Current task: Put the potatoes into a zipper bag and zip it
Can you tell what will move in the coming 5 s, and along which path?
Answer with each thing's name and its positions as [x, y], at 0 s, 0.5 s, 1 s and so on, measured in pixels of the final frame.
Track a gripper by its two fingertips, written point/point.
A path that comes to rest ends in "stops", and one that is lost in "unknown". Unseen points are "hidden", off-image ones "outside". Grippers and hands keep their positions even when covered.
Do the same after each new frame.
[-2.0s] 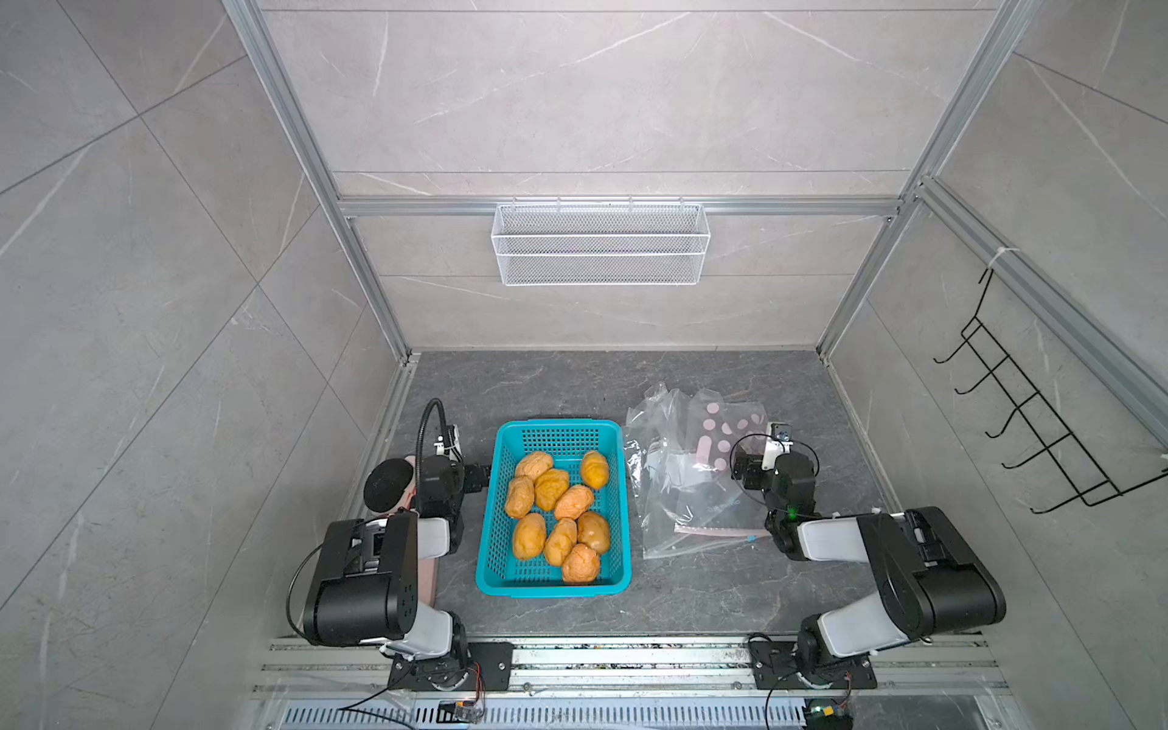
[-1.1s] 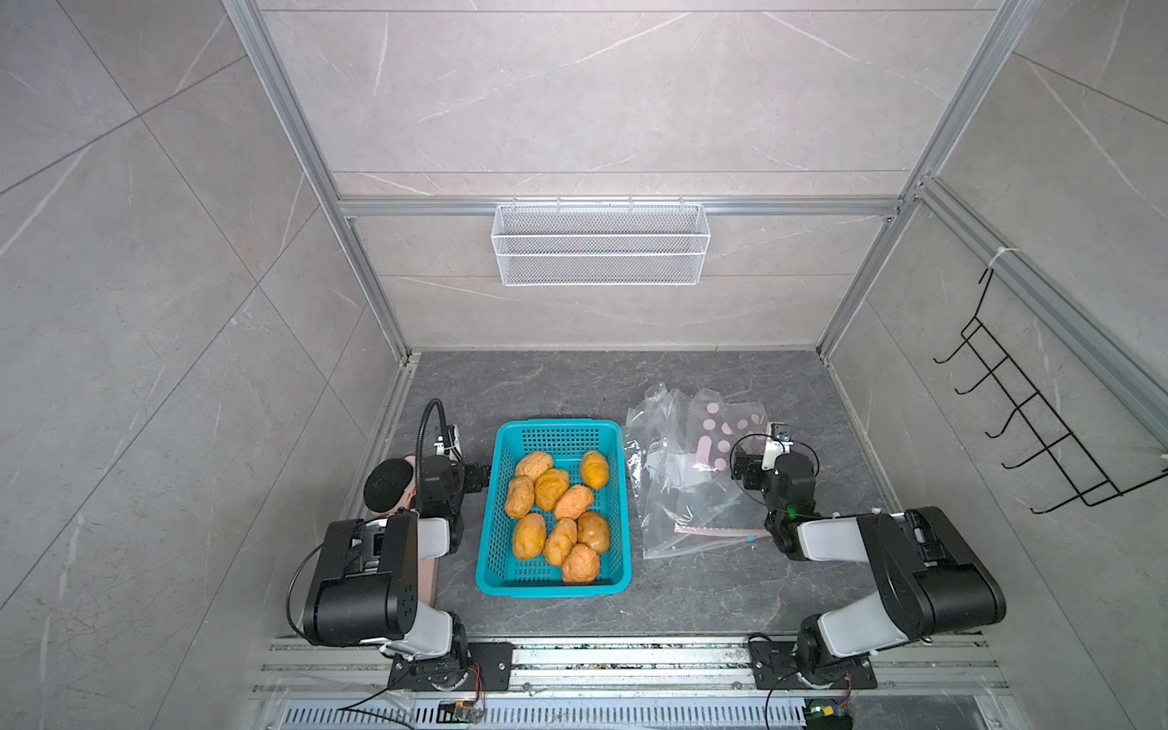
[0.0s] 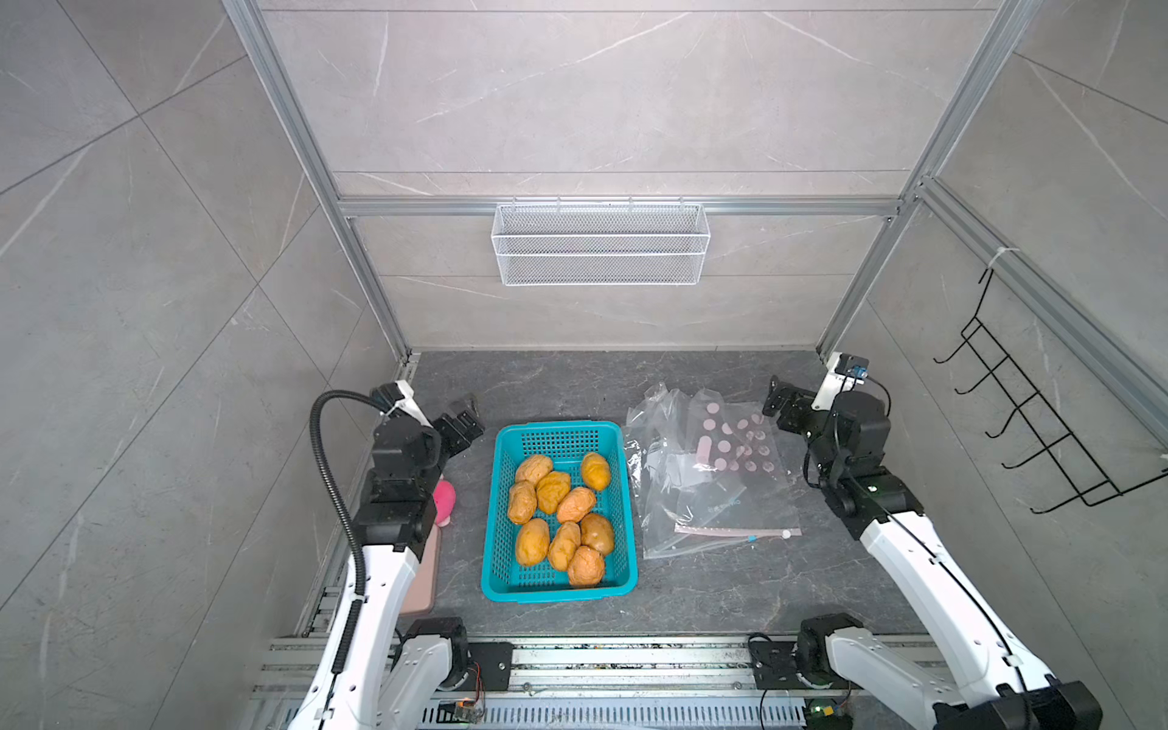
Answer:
robot's left gripper: [432, 421]/[471, 397] [459, 487]/[502, 475] [460, 489]/[502, 479] [465, 490]/[507, 484] stops
robot's right gripper: [773, 378]/[822, 392] [739, 447]/[783, 439] [750, 504]/[759, 464] [752, 537]/[752, 504] [759, 534]/[759, 505] [760, 541]/[759, 513] [755, 532]/[755, 519] [751, 517]/[751, 512] [742, 520]/[743, 502] [736, 520]/[737, 502] [734, 513]/[734, 508]

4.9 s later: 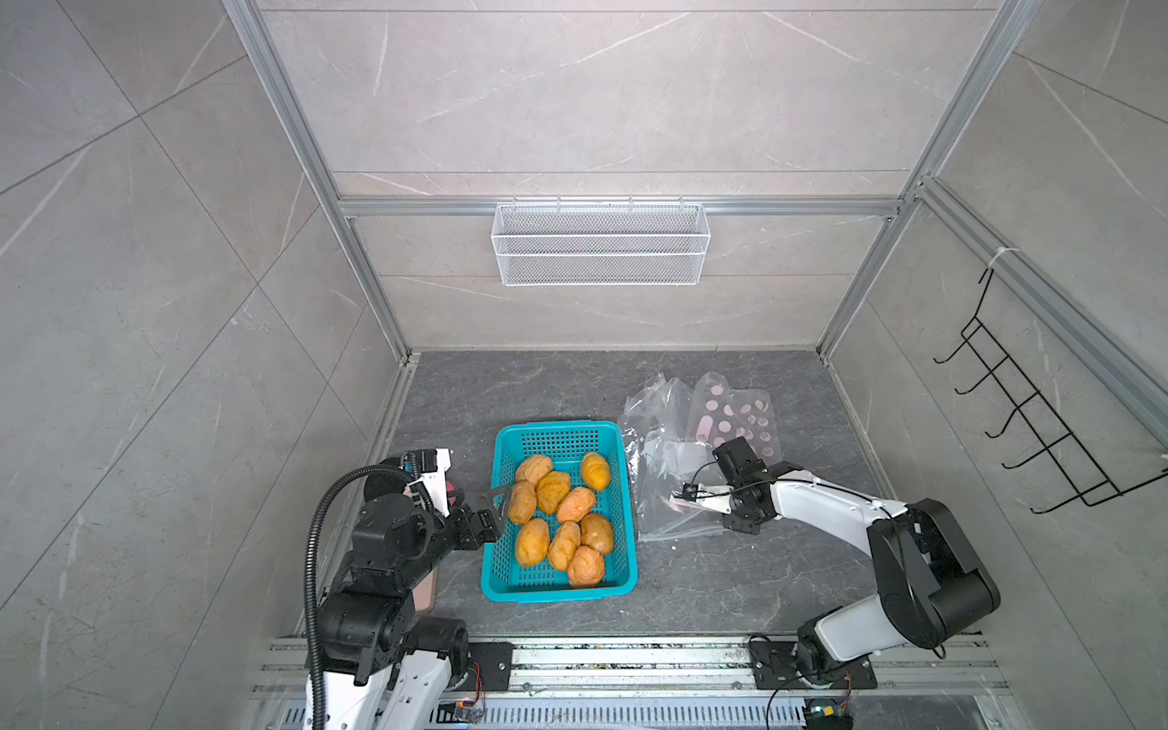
pink-dotted zipper bag: [730, 449] [730, 445] [730, 445] [731, 443] [735, 438] [739, 431] [734, 422] [710, 429] [691, 434] stops
robot's left gripper: [466, 492]/[509, 489] [466, 492]/[509, 489] [466, 492]/[509, 489] [466, 492]/[509, 489] [466, 492]/[509, 489] [466, 492]/[509, 489] [466, 492]/[510, 489] [467, 492]/[510, 488] [477, 491]/[518, 488] [563, 466]/[593, 467] [615, 449]/[642, 455]
robot's right gripper: [734, 515]/[735, 507] [731, 503]/[731, 502] [722, 515]/[729, 489] [719, 506]/[723, 491] [719, 495]/[720, 494] [722, 475]/[723, 475] [715, 457]/[715, 457] [682, 464]/[682, 464] [646, 459]/[646, 459] stops

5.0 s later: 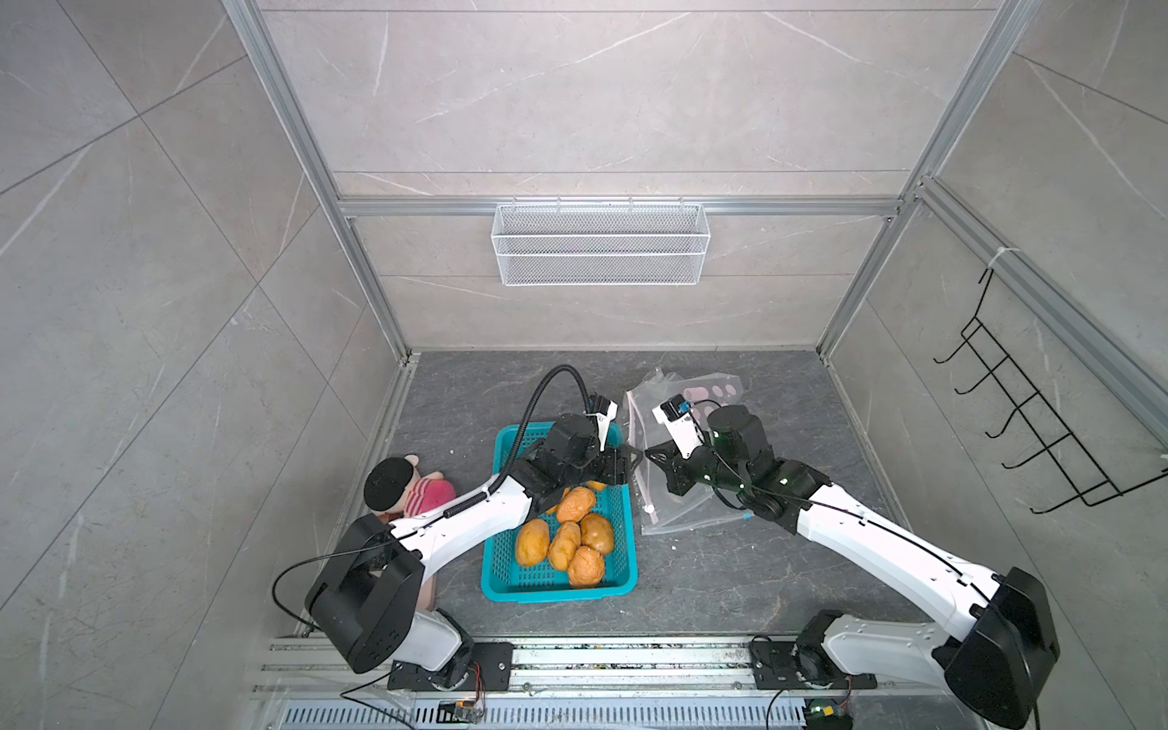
pink-dotted zipper bag: [684, 436] [673, 438] [602, 449] [531, 460] [479, 472] [497, 466] [500, 455] stops
robot's left gripper: [615, 449]/[642, 455] [626, 447]/[629, 447] [518, 353]/[520, 353] [408, 407]/[410, 407] [496, 458]/[498, 458] [522, 458]/[524, 458] [526, 443]/[528, 443] [527, 442]/[529, 442] [524, 447]/[526, 447] [508, 480]/[522, 479] [501, 460]/[502, 460]
robot's right gripper: [646, 453]/[647, 452] [645, 457]/[647, 455] [635, 442]/[654, 424] [627, 464]/[649, 453] [616, 486]/[641, 478] [632, 477]/[658, 469] [561, 458]/[586, 447] [519, 475]/[541, 465] [527, 462]/[535, 459] [524, 461]/[525, 461] [522, 467]/[522, 466]

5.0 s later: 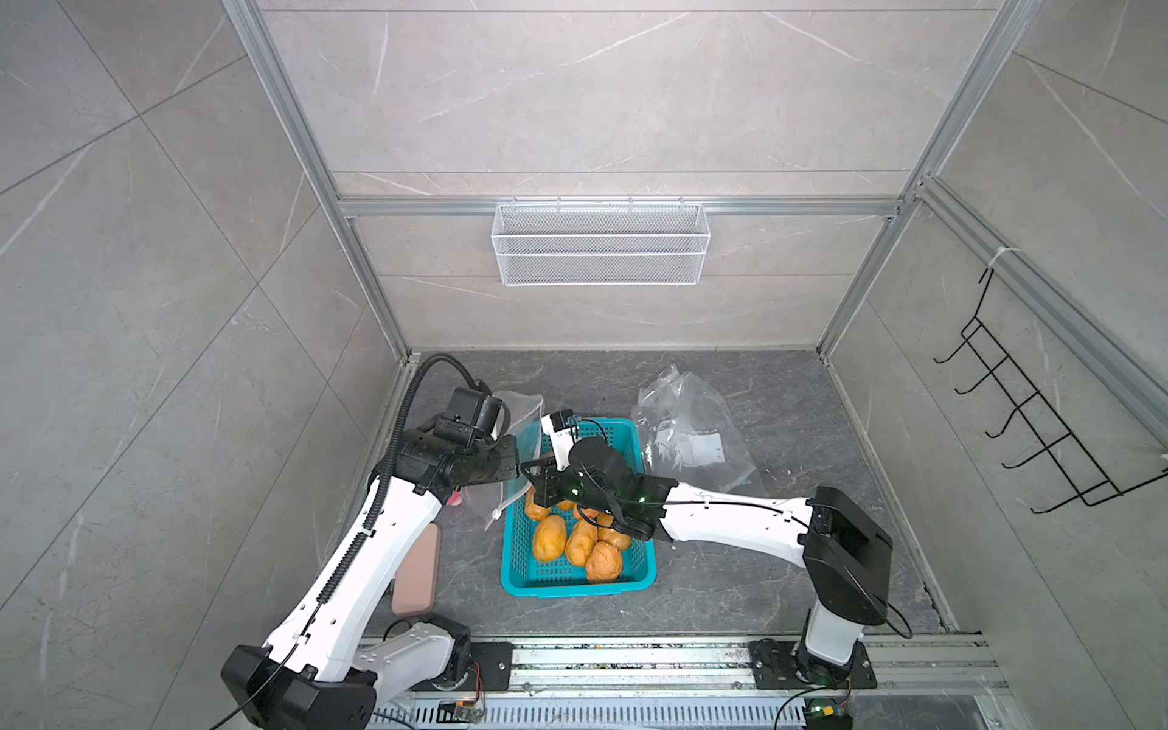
pink-dotted zipper bag: [496, 456] [479, 413] [483, 421] [487, 432] [489, 433] stops
potato: [538, 498] [538, 498] [538, 498] [538, 498] [538, 498] [538, 498] [538, 498] [547, 485] [533, 456] [524, 439] [522, 435]
robot's left gripper: [501, 460]/[502, 460] [468, 411]/[470, 411] [479, 429]/[481, 429] [484, 436]/[486, 436] [493, 439]/[494, 439] stops
robot's right gripper: [522, 467]/[522, 466] [509, 448]/[514, 446] [509, 463]/[529, 451] [541, 477]/[564, 456] [555, 483]/[580, 471] [530, 495]/[555, 492] [529, 498]/[550, 498] [543, 485]/[560, 483] [527, 448]/[538, 444] [513, 440]/[526, 437] [512, 428]/[529, 426]

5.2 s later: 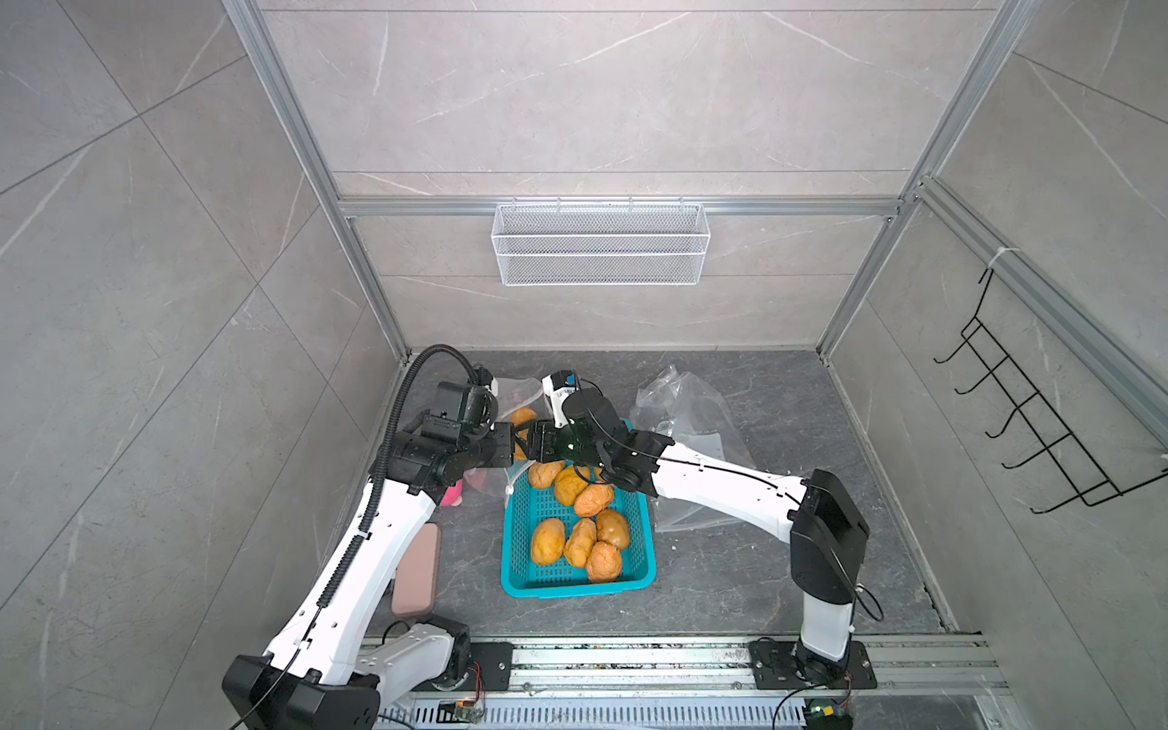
potato: [522, 434] [482, 467] stops
robot's right gripper: [512, 432]/[535, 430] [520, 440]/[545, 434] [590, 440]/[616, 432] [575, 474]/[602, 466] [575, 492]/[607, 488] [570, 494]/[612, 489] [571, 499]/[606, 495] [575, 496]/[600, 494] [571, 492]/[607, 490] [567, 514]/[603, 512] [571, 510]/[597, 508]

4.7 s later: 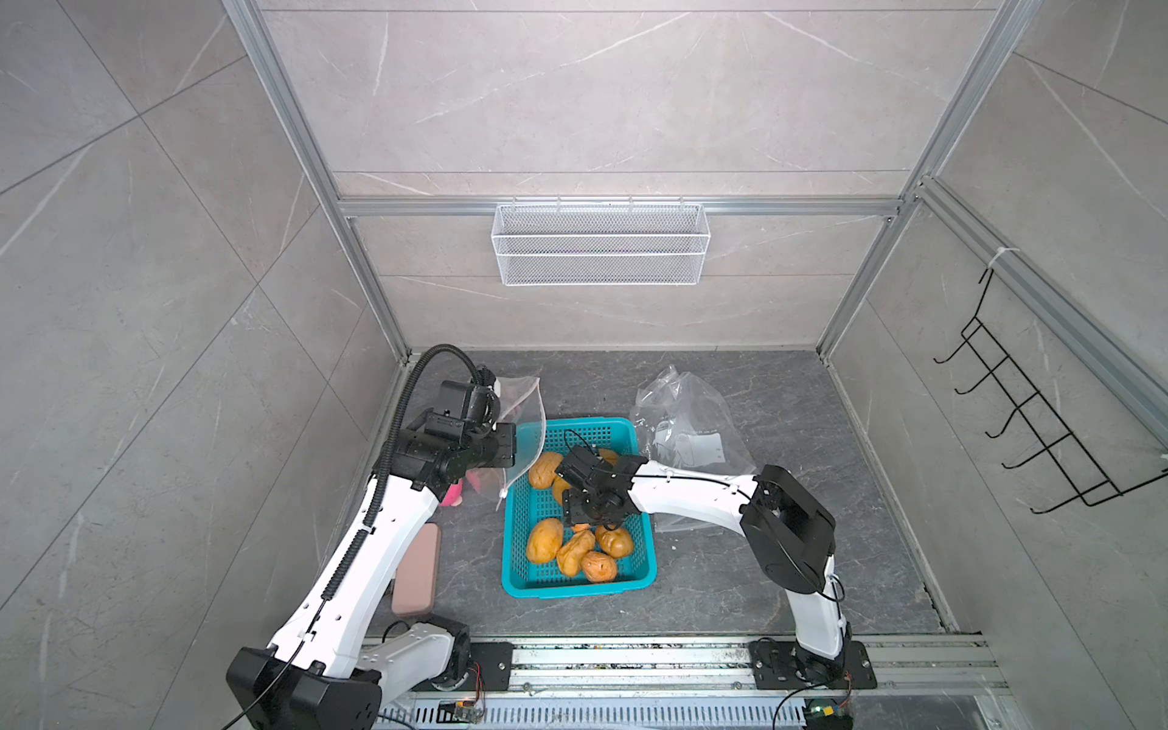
potato: [586, 518] [586, 506] [566, 436] [535, 446] [504, 456] [480, 464] stops
robot's right gripper: [568, 515]/[600, 512] [574, 500]/[599, 499] [553, 437]/[575, 431] [515, 436]/[535, 429] [511, 429]/[541, 422] [536, 437]/[568, 428] [575, 476]/[604, 472] [557, 534]/[587, 530] [528, 530]/[558, 528] [526, 537]/[554, 536] [538, 518]/[562, 515]

